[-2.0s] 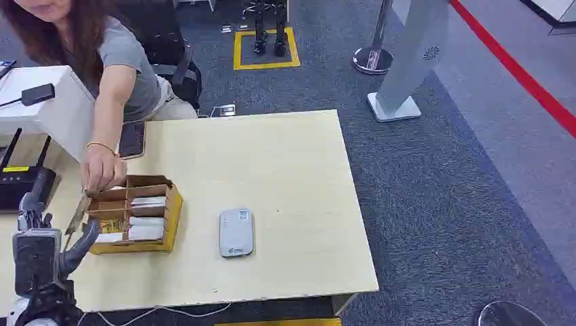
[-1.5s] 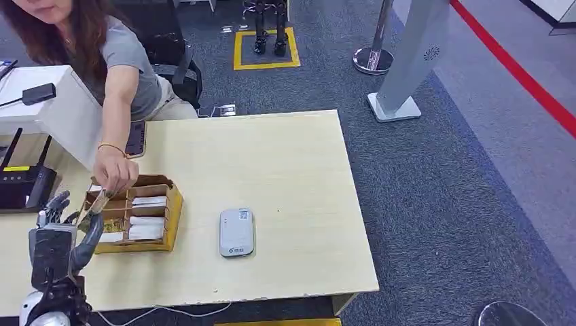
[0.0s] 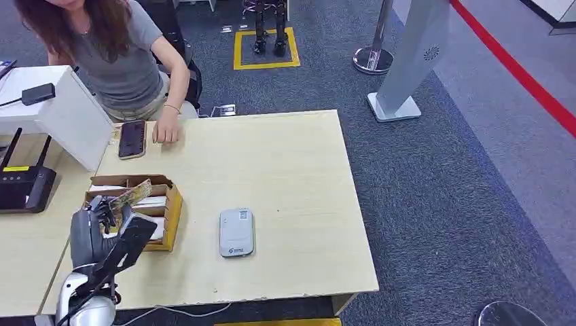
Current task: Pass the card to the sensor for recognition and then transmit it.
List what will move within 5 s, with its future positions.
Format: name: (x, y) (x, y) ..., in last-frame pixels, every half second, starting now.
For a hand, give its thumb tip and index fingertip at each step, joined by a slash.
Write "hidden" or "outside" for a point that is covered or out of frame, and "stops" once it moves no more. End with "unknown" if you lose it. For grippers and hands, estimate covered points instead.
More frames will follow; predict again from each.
yellow-green patterned card: (131, 195) (159, 200) (187, 204) (212, 208) (220, 212) (238, 217) (238, 216) (202, 176) hidden (79, 142) (59, 155)
five-fingered robot hand: (125, 205)/(112, 198) (157, 207)/(151, 199) (188, 209)/(189, 199) (215, 211)/(222, 200) (222, 214)/(229, 204) (237, 222)/(244, 213) (239, 219)/(247, 210) (201, 177)/(207, 167) (203, 169)/(205, 158) (59, 160)/(49, 150) (43, 171)/(26, 167)
human hand: (155, 139)/(161, 142) (154, 140)/(161, 144) (154, 141)/(160, 146) (154, 142)/(160, 147) (154, 142)/(160, 148) (154, 142)/(160, 148) (154, 142)/(160, 148) (163, 134)/(168, 140) (179, 127)/(190, 148) (112, 110)/(140, 133) (69, 140)/(73, 147)

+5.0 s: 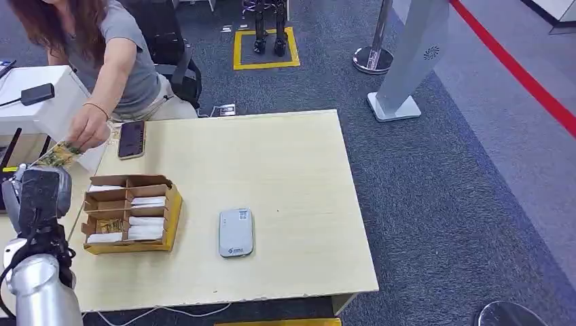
yellow-green patterned card: (59, 155) (56, 158) (134, 125) (158, 124) (170, 129) (172, 131) hidden hidden hidden hidden (172, 131)
five-fingered robot hand: (43, 171)/(26, 167) (43, 173)/(23, 170) (68, 183)/(20, 169) (77, 197)/(12, 183) (83, 212)/(3, 200) (100, 230)/(35, 188) (113, 240)/(67, 188) (121, 246)/(91, 193) (125, 251)/(101, 197) (128, 255)/(108, 199) (134, 259)/(117, 205)
human hand: (69, 140)/(73, 147) (67, 144)/(73, 150) (129, 111)/(134, 117) (139, 109)/(144, 115) (137, 116)/(143, 120) (140, 113)/(144, 124) (154, 138)/(168, 147) (157, 145)/(174, 153) (157, 145)/(174, 153) (150, 138)/(164, 148) (134, 122)/(139, 136)

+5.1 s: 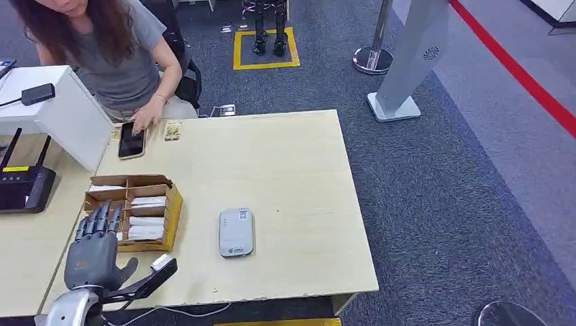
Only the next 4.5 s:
white card packet: (146, 232) (146, 232) (146, 232) (146, 233) (144, 234) (139, 233) (126, 216) (112, 194) (98, 172) (85, 150)
five-fingered robot hand: (135, 259)/(119, 206) (139, 261)/(126, 208) (142, 261)/(131, 207) (140, 255)/(132, 213) (133, 242)/(131, 231) (129, 240)/(127, 228) (123, 221)/(122, 208) (112, 198)/(111, 186) (99, 176)/(100, 163) (87, 154)/(88, 140)
human hand: (131, 119)/(134, 133) (135, 109)/(137, 122) (132, 110)/(133, 122) (128, 111)/(131, 122) (126, 113)/(130, 122) (124, 113)/(128, 122) (129, 112)/(134, 124) (122, 113)/(126, 131) (111, 114)/(114, 140) (99, 116)/(103, 149)

